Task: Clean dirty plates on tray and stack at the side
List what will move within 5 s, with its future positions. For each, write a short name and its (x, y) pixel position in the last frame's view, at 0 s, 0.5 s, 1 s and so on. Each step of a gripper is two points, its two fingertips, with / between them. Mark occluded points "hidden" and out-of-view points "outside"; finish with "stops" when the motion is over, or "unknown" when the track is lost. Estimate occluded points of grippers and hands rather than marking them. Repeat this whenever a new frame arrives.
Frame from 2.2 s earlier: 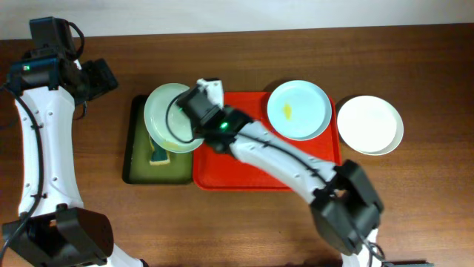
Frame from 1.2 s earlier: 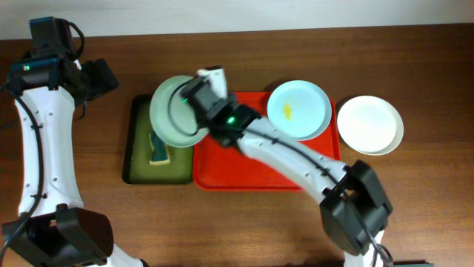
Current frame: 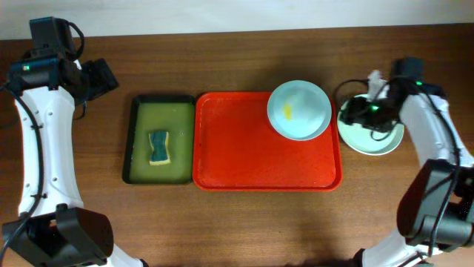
light blue plate: (299, 110) (295, 109) (253, 156) (256, 142) (255, 142) stops
green and yellow sponge: (159, 148) (159, 148) (159, 148) (159, 148) (159, 148) (159, 148) (159, 148) (156, 136) (151, 121) (151, 119) (158, 134)
robot's left gripper: (69, 101)/(107, 81) (69, 101)/(107, 81) (69, 101)/(107, 81) (69, 101)/(107, 81) (69, 101)/(107, 81) (69, 101)/(107, 81) (152, 141)/(165, 138) (155, 148)/(165, 146) (158, 142)/(158, 142) (150, 119)/(150, 119) (158, 132)/(158, 132)
robot's right gripper: (345, 116)/(368, 121) (322, 100)/(336, 97) (287, 149)/(288, 149) (282, 137)/(308, 140) (284, 155)/(292, 156) (287, 148)/(288, 148) (286, 148)/(288, 148) (286, 148)/(288, 149) (277, 147)/(297, 152) (283, 149)/(292, 151) (284, 149)/(287, 150)

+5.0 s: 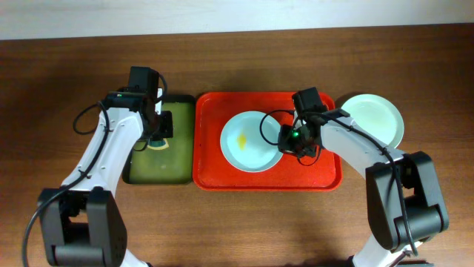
light blue plate: (252, 141) (248, 142) (244, 145) (240, 149) (240, 149) (241, 150) (243, 151) (236, 142) (222, 125) (209, 109) (170, 73)
green and yellow sponge: (158, 134) (171, 132) (197, 136) (223, 141) (226, 143) (224, 141) (206, 133) (187, 132) (174, 139) (162, 145) (159, 147)
robot's left gripper: (158, 132)/(158, 132) (169, 126)/(169, 126) (190, 124)/(190, 124) (224, 138)/(224, 138) (225, 127)/(225, 127) (248, 146)/(248, 146) (245, 155)/(245, 155) (161, 143)/(161, 143) (77, 97)/(115, 77) stops
robot's right gripper: (284, 149)/(287, 150) (283, 147)/(284, 147) (277, 154)/(277, 154) (275, 154)/(275, 154) (276, 154)/(276, 154) (275, 154)/(278, 154) (274, 154)/(280, 155) (265, 152)/(289, 156) (267, 156)/(278, 156) (266, 115)/(266, 115) (200, 80)/(200, 80)

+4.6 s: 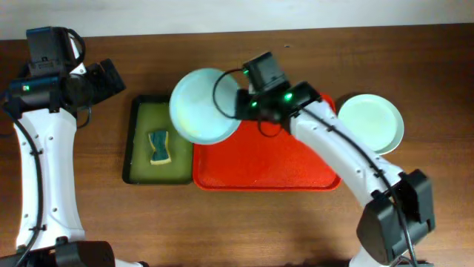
light blue plate: (206, 106) (161, 65) (164, 49) (263, 79) (360, 117) (373, 123) stops
robot's right gripper: (243, 108)/(244, 108) (186, 70)/(186, 70) (185, 58)/(185, 58) (267, 93)/(267, 93) (422, 134)/(422, 134) (372, 120)/(399, 131) (324, 119)/(359, 120) (343, 97)/(392, 94) (383, 240)/(458, 226) (340, 149)/(391, 142) (328, 162)/(370, 156)

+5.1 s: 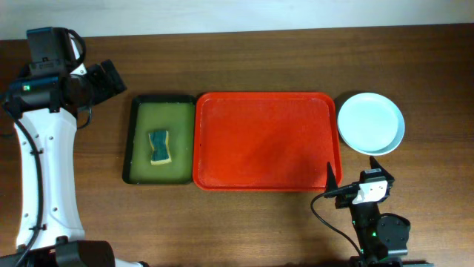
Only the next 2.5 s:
robot's left gripper: (78, 99)/(116, 79) (79, 99)/(117, 79) (43, 130)/(96, 109) (95, 167)/(136, 159) (122, 171)/(158, 166) (122, 168)/(162, 168)

